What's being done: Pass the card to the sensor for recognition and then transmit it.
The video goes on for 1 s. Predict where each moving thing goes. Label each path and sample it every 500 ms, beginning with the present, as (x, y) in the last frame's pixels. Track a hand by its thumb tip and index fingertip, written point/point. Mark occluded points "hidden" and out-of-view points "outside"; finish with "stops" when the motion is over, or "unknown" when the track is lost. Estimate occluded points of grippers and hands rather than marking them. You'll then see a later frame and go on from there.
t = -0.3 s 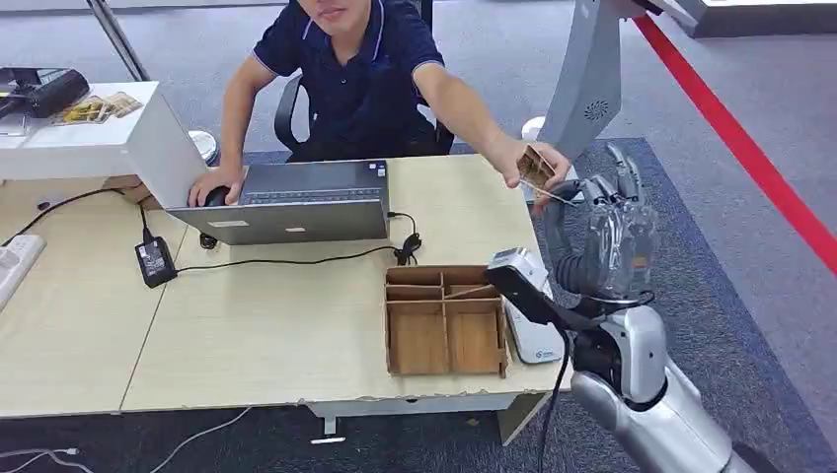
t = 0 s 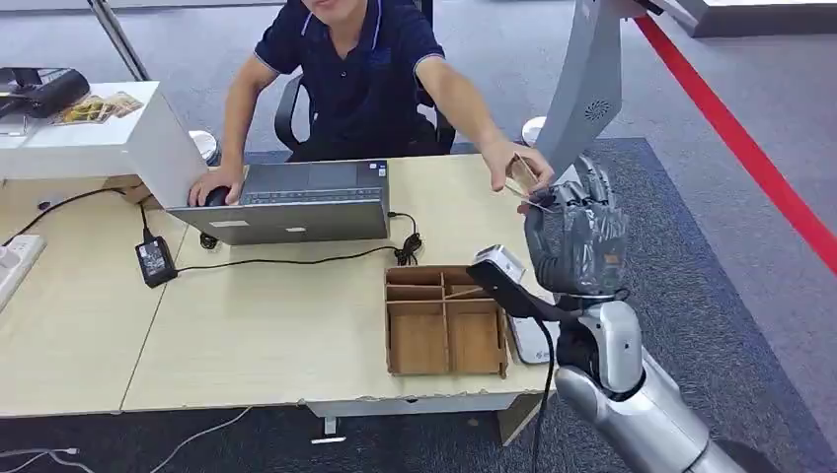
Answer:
brown printed card: (522, 175) (459, 137) hidden
robot hand: (532, 209)/(540, 195) (505, 231)/(549, 161) (494, 250)/(540, 176)
human hand on the right: (497, 188)/(531, 192) (442, 148)/(429, 153) (435, 157)/(434, 172)

